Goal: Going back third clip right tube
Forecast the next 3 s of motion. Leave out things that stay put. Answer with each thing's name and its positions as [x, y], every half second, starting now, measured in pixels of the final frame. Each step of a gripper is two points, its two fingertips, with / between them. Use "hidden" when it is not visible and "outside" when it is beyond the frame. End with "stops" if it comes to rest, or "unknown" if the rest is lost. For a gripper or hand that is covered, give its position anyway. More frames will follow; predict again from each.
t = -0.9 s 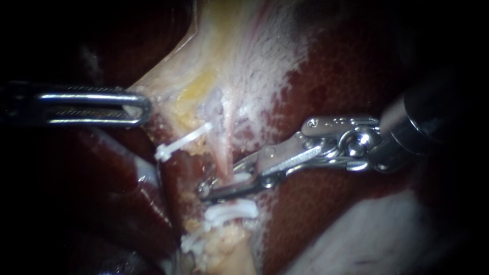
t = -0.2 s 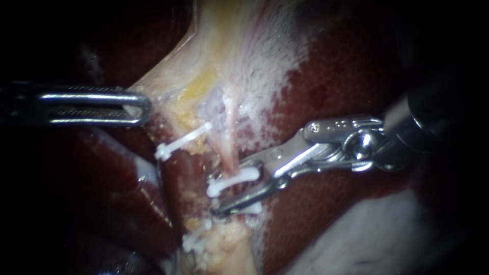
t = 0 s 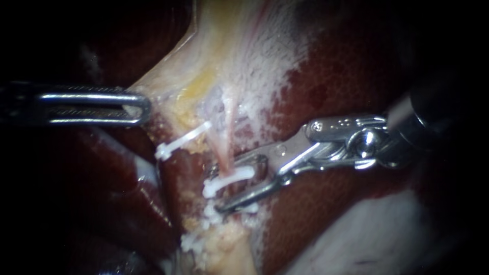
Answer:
white surgical clip: [228, 180] [227, 179] [227, 178] [232, 176] [238, 174] stops
pale yellow gallbladder: [208, 71] [207, 70] [206, 70] [211, 70] [215, 70] [219, 70] [222, 70]
left gripper: [147, 104]/[149, 111] [144, 101]/[146, 108] [143, 99]/[145, 105] [156, 103]/[158, 109] [169, 107]/[172, 113] [177, 113]/[180, 120] [184, 120]/[187, 127]
right gripper: [211, 170]/[217, 209] [236, 163]/[250, 198] [282, 133]/[288, 183] [286, 133]/[292, 184] [291, 133]/[296, 185] stops

